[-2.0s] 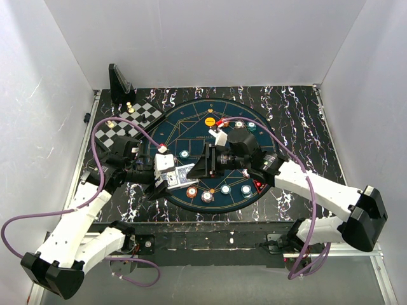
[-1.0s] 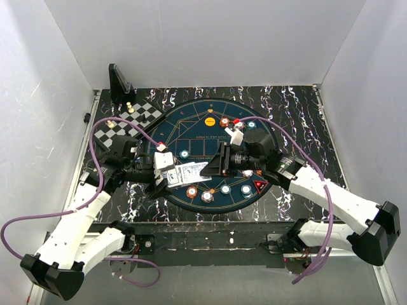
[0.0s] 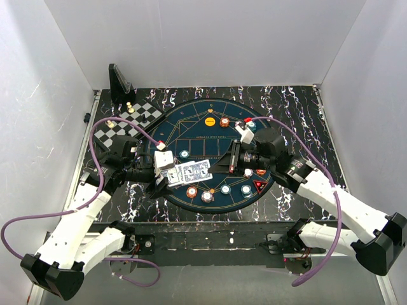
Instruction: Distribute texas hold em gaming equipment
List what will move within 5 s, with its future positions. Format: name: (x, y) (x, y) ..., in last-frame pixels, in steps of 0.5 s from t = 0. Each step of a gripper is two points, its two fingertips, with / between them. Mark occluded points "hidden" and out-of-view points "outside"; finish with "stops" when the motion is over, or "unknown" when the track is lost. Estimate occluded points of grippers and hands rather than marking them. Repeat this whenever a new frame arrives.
blue-backed playing card: (198, 172) (207, 152) (195, 142) (171, 146) hidden hidden hidden hidden hidden hidden hidden
right gripper: (208, 170)/(209, 171) (217, 149)/(218, 151) (204, 137)/(205, 138) (177, 140)/(179, 142) (170, 151)/(172, 153) (169, 161)/(172, 163) (169, 162)/(175, 166) (181, 150)/(190, 157) (191, 153)/(201, 159) (188, 168)/(197, 171) (189, 167)/(195, 169)

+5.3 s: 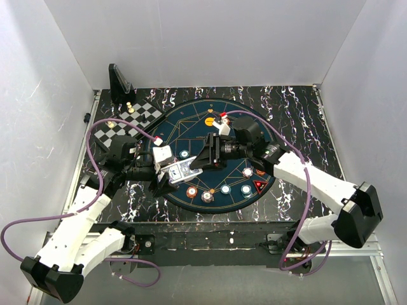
left gripper: (169, 166)/(176, 185) (169, 166)/(176, 185) (169, 166)/(176, 185) (169, 164)/(176, 184) (169, 163)/(176, 184) (170, 162)/(176, 183) (170, 161)/(177, 183) (170, 159)/(178, 182) (171, 158)/(180, 182) (172, 158)/(181, 182) (175, 158)/(182, 182)
right gripper: (189, 166)/(193, 168) (193, 165)/(198, 168) (186, 163)/(195, 167) (191, 169)/(196, 171) (193, 170)/(197, 172) (196, 171)/(199, 173) (199, 172)/(202, 174) (195, 170)/(200, 174) (188, 166)/(195, 172) (184, 166)/(188, 168) (184, 169)/(188, 170)

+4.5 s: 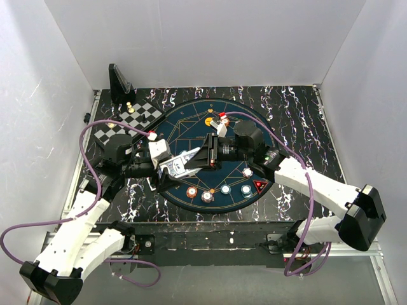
card box with deck: (174, 168) (175, 171) (176, 173) (176, 173) (176, 173) (177, 173) stops
blue-backed playing card: (189, 161) (189, 164) (189, 165) (188, 165) (187, 165) (186, 165) (188, 166) (192, 166) (196, 166) (201, 168) (204, 168)
left gripper: (172, 158)/(181, 182) (175, 158)/(182, 182) (177, 158)/(183, 183) (176, 160)/(181, 183) (175, 161)/(180, 184) (174, 161)/(179, 184) (174, 162)/(179, 184) (174, 163)/(179, 185) stops
right gripper: (184, 166)/(188, 168) (184, 169)/(188, 170) (185, 171)/(188, 172) (184, 171)/(187, 172) (183, 170)/(186, 172) (181, 172)/(185, 173) (185, 171)/(188, 172) (189, 171)/(192, 172) (193, 171)/(196, 173) (199, 174)/(201, 175) (203, 174)/(206, 175)

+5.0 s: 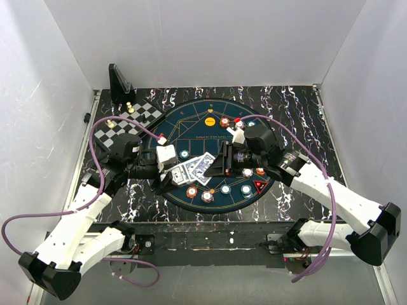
blue-backed playing card: (204, 168) (205, 165) (198, 168) (196, 169) (196, 168) (195, 167) (191, 166) stops
right gripper: (203, 174)/(206, 175) (205, 170)/(207, 171) (208, 167)/(210, 168) (207, 168)/(212, 170) (194, 180)/(198, 181) (195, 180)/(198, 181) (194, 179)/(198, 181) (208, 164)/(214, 167) (205, 153)/(212, 156) (194, 154)/(203, 157) (189, 158)/(199, 160)

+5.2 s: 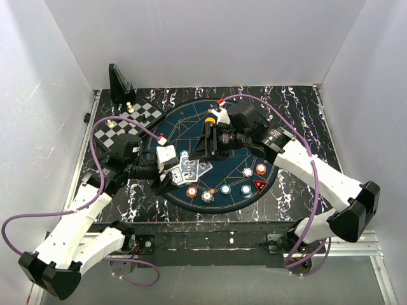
blue-backed playing card: (189, 168) (188, 169) (187, 168) (188, 164) (193, 155) (204, 131) (213, 110) (212, 115) stops
right gripper: (188, 158)/(198, 160) (189, 160)/(194, 162) (188, 160)/(192, 161) (190, 157)/(192, 158) (195, 148)/(197, 149) (207, 125)/(209, 126) (218, 104)/(220, 106) (213, 107)/(220, 111) (212, 105)/(222, 114) (200, 135)/(210, 143) (189, 167)/(199, 171)

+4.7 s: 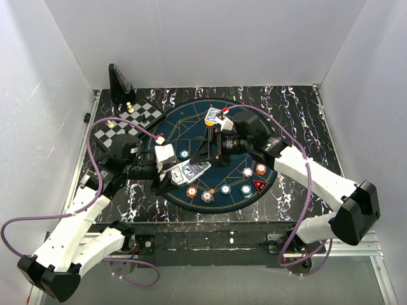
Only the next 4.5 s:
blue-backed playing card: (196, 166) (194, 166) (196, 166) (204, 166) (221, 161) (234, 160) (234, 167) (235, 170) stops
right gripper: (189, 161)/(200, 166) (189, 172)/(199, 175) (194, 169)/(197, 171) (201, 168)/(203, 169) (218, 162)/(220, 163) (230, 162)/(232, 163) (230, 164)/(237, 167) (229, 160)/(242, 167) (218, 150)/(229, 156) (198, 154)/(207, 158)

